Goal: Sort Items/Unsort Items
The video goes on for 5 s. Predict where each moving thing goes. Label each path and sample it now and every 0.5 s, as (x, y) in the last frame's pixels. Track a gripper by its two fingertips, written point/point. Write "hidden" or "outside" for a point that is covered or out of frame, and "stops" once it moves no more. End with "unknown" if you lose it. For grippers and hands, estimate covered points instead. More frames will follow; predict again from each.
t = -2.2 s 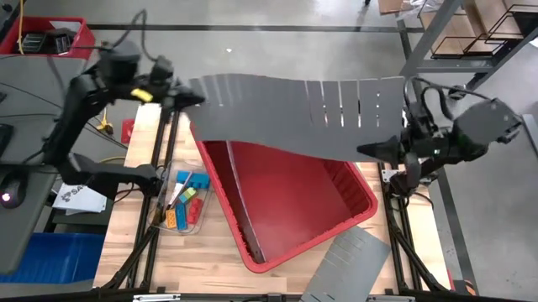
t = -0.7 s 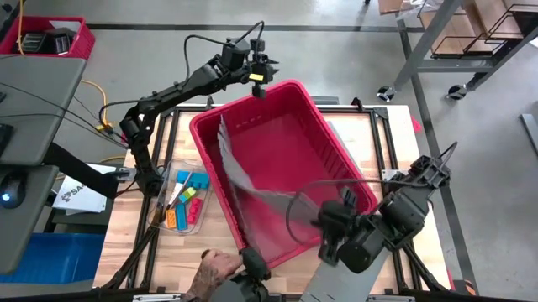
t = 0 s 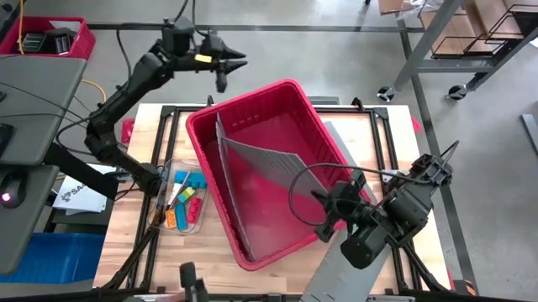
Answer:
gray slotted divider sheet: (282, 170) (294, 145) (301, 121) (295, 100) (295, 91) (284, 112) (288, 131) (282, 137) (282, 145) (291, 154) (293, 149)
robot's left gripper: (247, 58)/(248, 64) (238, 122)/(238, 126) (202, 108)/(204, 111) (247, 140)/(249, 143) (271, 127)/(271, 127) (266, 113)/(266, 113) (261, 108)/(261, 108) (259, 126)/(259, 126) (263, 120)/(263, 120) (273, 131)/(273, 131) (276, 133)/(276, 133)
robot's right gripper: (312, 189)/(312, 189) (326, 155)/(326, 155) (338, 138)/(338, 138) (342, 110)/(342, 110) (328, 129)/(328, 129) (318, 150)/(318, 150) (322, 168)/(322, 168) (314, 177)/(314, 177) (312, 187)/(312, 187) (316, 199)/(316, 199) (314, 194)/(314, 194)

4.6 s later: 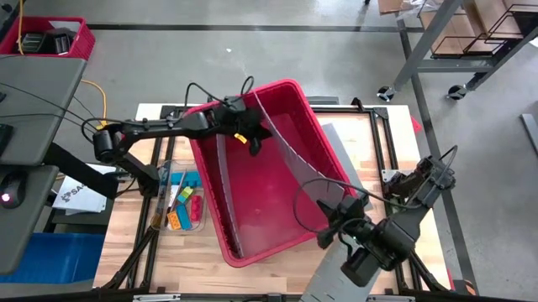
gray slotted divider sheet: (293, 155) (293, 148) (293, 148) (293, 146) (293, 145) (292, 143) (292, 147) (293, 148) (292, 148) (293, 158) (291, 158)
robot's left gripper: (274, 134)/(274, 134) (276, 133)/(276, 133) (277, 139)/(277, 139) (278, 140)/(278, 140) (277, 140)/(277, 140) (275, 139)/(275, 139) (270, 139)/(270, 139) (268, 137)/(268, 137) (250, 140)/(250, 140) (218, 113)/(218, 113) (203, 123)/(203, 123)
robot's right gripper: (317, 202)/(317, 202) (313, 193)/(313, 193) (315, 198)/(315, 198) (314, 196)/(314, 196) (313, 195)/(313, 195) (313, 195)/(313, 195) (312, 190)/(312, 190) (310, 189)/(310, 189) (310, 189)/(310, 189) (310, 199)/(310, 199) (310, 194)/(310, 194)

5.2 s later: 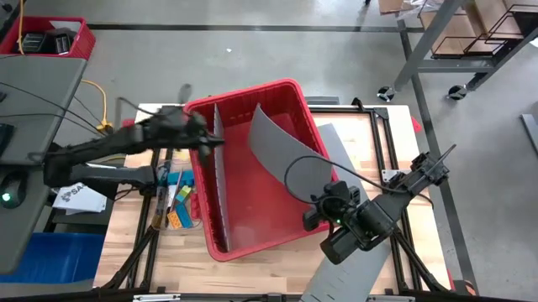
gray slotted divider sheet: (291, 158) (291, 158) (292, 161) (292, 167) (290, 168) (289, 160) (288, 159) (285, 159) (282, 161) (278, 162) (275, 164)
robot's left gripper: (225, 141)/(225, 141) (260, 182)/(260, 182) (266, 162)/(266, 162) (262, 139)/(262, 139) (265, 126)/(265, 126) (264, 115)/(264, 115) (269, 118)/(269, 118) (260, 114)/(260, 114) (265, 120)/(265, 120) (266, 115)/(266, 115) (259, 112)/(259, 112)
robot's right gripper: (312, 194)/(312, 194) (312, 189)/(312, 189) (313, 191)/(313, 191) (316, 210)/(316, 210) (312, 220)/(312, 220) (303, 212)/(311, 207) (298, 215)/(306, 208) (298, 214)/(305, 207) (302, 209)/(302, 209) (301, 216)/(301, 215) (297, 212)/(297, 212)

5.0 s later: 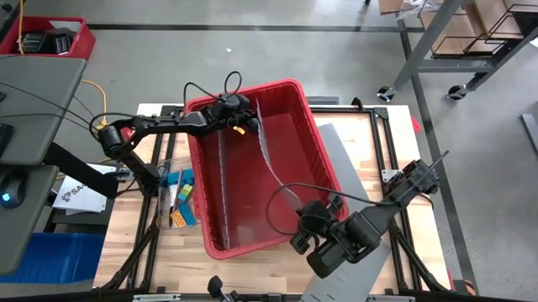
robot's left gripper: (259, 112)/(259, 112) (261, 106)/(261, 106) (262, 106)/(262, 106) (262, 106)/(262, 106) (254, 101)/(254, 101) (242, 103)/(242, 103) (255, 142)/(255, 142) (259, 155)/(259, 155) (251, 130)/(251, 130) (222, 115)/(222, 115) (222, 118)/(222, 118)
robot's right gripper: (297, 212)/(297, 212) (295, 214)/(295, 214) (296, 211)/(296, 211) (294, 210)/(294, 210) (292, 207)/(292, 207) (291, 206)/(291, 206) (301, 201)/(301, 201) stops

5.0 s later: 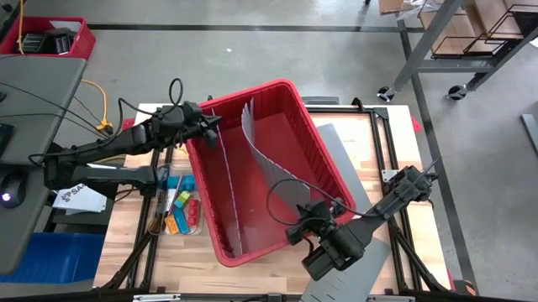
gray slotted divider sheet: (272, 168) (272, 168) (273, 169) (274, 169) (273, 170) (272, 170) (272, 170) (272, 170) (282, 168) (292, 166) (300, 164)
red plastic bin: (263, 169) (263, 169) (265, 169) (268, 170) (268, 170) (268, 170) (268, 170) (268, 170) (278, 167) (288, 163) (296, 160)
gray slotted divider panel: (230, 182) (230, 182) (231, 182) (233, 181) (233, 181) (234, 181) (234, 181) (234, 181) (243, 175) (252, 169) (259, 164)
robot's left gripper: (222, 118)/(222, 118) (222, 118)/(222, 118) (222, 119)/(222, 119) (222, 119)/(222, 119) (221, 122)/(221, 122) (218, 114)/(218, 114) (202, 102)/(202, 102) (187, 128)/(187, 128) (179, 159)/(179, 159) (212, 149)/(212, 149) (236, 150)/(236, 150)
robot's right gripper: (298, 202)/(298, 202) (298, 202)/(298, 202) (298, 207)/(298, 207) (300, 215)/(300, 215) (298, 220)/(307, 216) (305, 242)/(312, 234) (298, 165)/(299, 165) (239, 131)/(239, 131) (227, 147)/(227, 147) (241, 137)/(241, 137) (271, 140)/(271, 140)

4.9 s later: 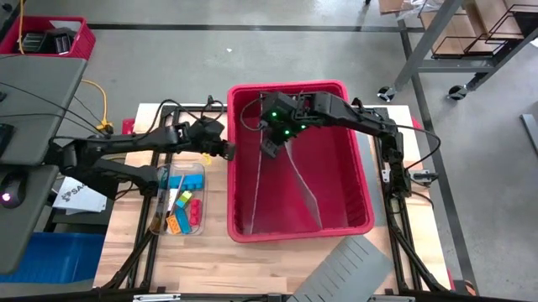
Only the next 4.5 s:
gray slotted divider panel: (259, 164) (260, 163) (261, 163) (261, 163) (261, 162) (264, 161) (264, 161) (266, 160) stops
robot's left gripper: (235, 150)/(235, 150) (237, 147)/(237, 147) (237, 145)/(237, 145) (237, 145)/(237, 145) (235, 140)/(235, 140) (228, 122)/(228, 122) (274, 146)/(274, 146) (296, 153)/(296, 153) (298, 150)/(298, 150) (300, 154)/(300, 154)
robot's right gripper: (265, 141)/(265, 141) (273, 137)/(273, 137) (285, 140)/(285, 140) (288, 140)/(288, 140) (295, 135)/(295, 135) (305, 140)/(305, 140) (322, 138)/(322, 138) (319, 157)/(319, 157) (329, 202)/(329, 202) (314, 221)/(314, 221)

